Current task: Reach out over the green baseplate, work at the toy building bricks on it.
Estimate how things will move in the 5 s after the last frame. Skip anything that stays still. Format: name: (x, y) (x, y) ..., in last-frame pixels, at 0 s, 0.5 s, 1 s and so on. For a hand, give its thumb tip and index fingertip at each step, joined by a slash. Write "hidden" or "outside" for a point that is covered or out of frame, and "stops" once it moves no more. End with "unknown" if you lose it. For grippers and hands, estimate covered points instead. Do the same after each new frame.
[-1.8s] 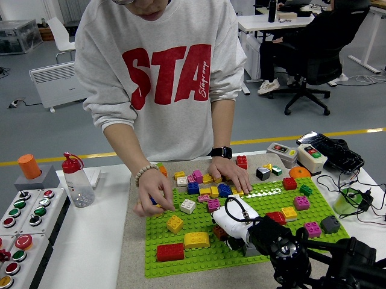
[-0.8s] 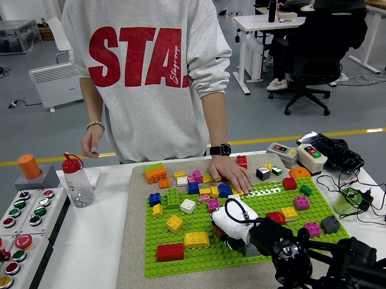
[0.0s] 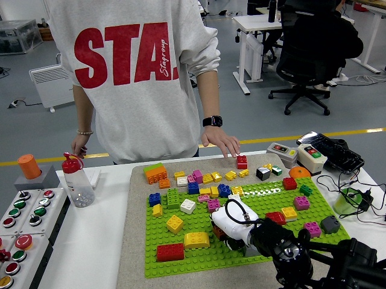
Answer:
small brown brick: (220, 231) (217, 224) (211, 223) (216, 231) (226, 235) (231, 236) (235, 239) (238, 240) (239, 241) stops
white and black robot hand: (223, 237)/(213, 223) (217, 230)/(210, 217) (212, 229)/(205, 216) (217, 237)/(210, 223) (226, 242)/(220, 227) (230, 243)/(225, 228) (235, 246)/(229, 231) (237, 247)/(232, 232) (239, 247)/(233, 233) stops
human hand with bead bracelet on the left: (77, 156)/(83, 157) (114, 160)/(118, 162) (121, 153)/(123, 156) (116, 157)/(114, 160) (119, 161)/(115, 163) (126, 161)/(122, 163) (153, 153)/(150, 159) (163, 153)/(160, 159) (168, 154)/(165, 158) (176, 148)/(172, 153) (199, 151)/(183, 155)
human hand with smartwatch on the right: (205, 145)/(226, 157) (255, 123)/(266, 126) (255, 129)/(262, 135) (234, 130)/(239, 135) (230, 128)/(234, 134) (244, 133)/(256, 146) (246, 158)/(260, 175) (246, 163)/(258, 181) (245, 161)/(255, 181) (239, 158)/(253, 182) (239, 161)/(252, 181)

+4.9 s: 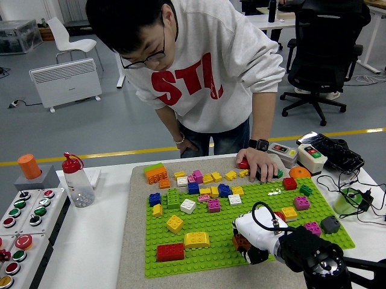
small brown brick: (241, 242) (242, 242) (244, 243) (244, 240) (245, 238) (248, 239) (247, 239) (252, 241) stops
white and black robot hand: (240, 249)/(236, 234) (241, 249)/(236, 234) (242, 251)/(238, 235) (242, 247)/(238, 232) (243, 246)/(239, 230) (247, 247)/(242, 231) (246, 247)/(242, 231) (250, 248)/(247, 233) (251, 246)/(247, 231) stops
human hand with bead bracelet on the left: (197, 150)/(182, 155) (206, 153)/(191, 156) (211, 155)/(195, 156) (210, 155)/(196, 156) (208, 155)/(194, 156) (207, 155)/(193, 156) (207, 155)/(193, 156) (207, 155)/(193, 156) (196, 151)/(192, 157) (146, 125)/(154, 138) (160, 167)/(158, 178)

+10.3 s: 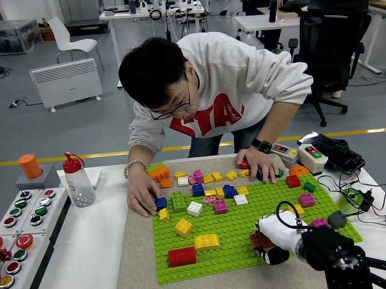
small brown brick: (258, 241) (257, 241) (257, 241) (257, 241) (257, 241) (257, 241) (252, 240) (249, 239) stops
white and black robot hand: (259, 249)/(257, 232) (260, 251)/(258, 232) (261, 253)/(256, 231) (258, 254)/(251, 227) (241, 250)/(236, 207) (224, 202)/(225, 167) (271, 148)/(267, 130) (299, 135)/(295, 126) (307, 145)/(305, 130) (335, 147)/(326, 124) (382, 142)/(355, 113)
human hand with bead bracelet on the left: (159, 197)/(156, 210) (159, 197)/(156, 210) (159, 197)/(156, 210) (159, 197)/(156, 210) (159, 197)/(156, 210) (158, 195)/(154, 213) (162, 189)/(153, 211) (134, 149)/(137, 169) (81, 105)/(89, 115) outside outside
human hand with smartwatch on the right: (239, 163)/(252, 181) (238, 163)/(252, 181) (238, 163)/(252, 181) (238, 163)/(252, 181) (238, 162)/(252, 181) (238, 160)/(253, 181) (237, 161)/(253, 181) (236, 159)/(259, 180) (177, 137)/(194, 150) (28, 130)/(13, 131) outside

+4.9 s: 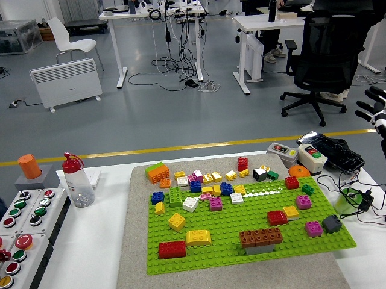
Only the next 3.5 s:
white and black robot hand: (382, 142)/(355, 113) outside outside (385, 178)/(378, 142) (385, 179)/(379, 143) (385, 187)/(378, 151) (385, 205)/(371, 172) (385, 223)/(364, 192)

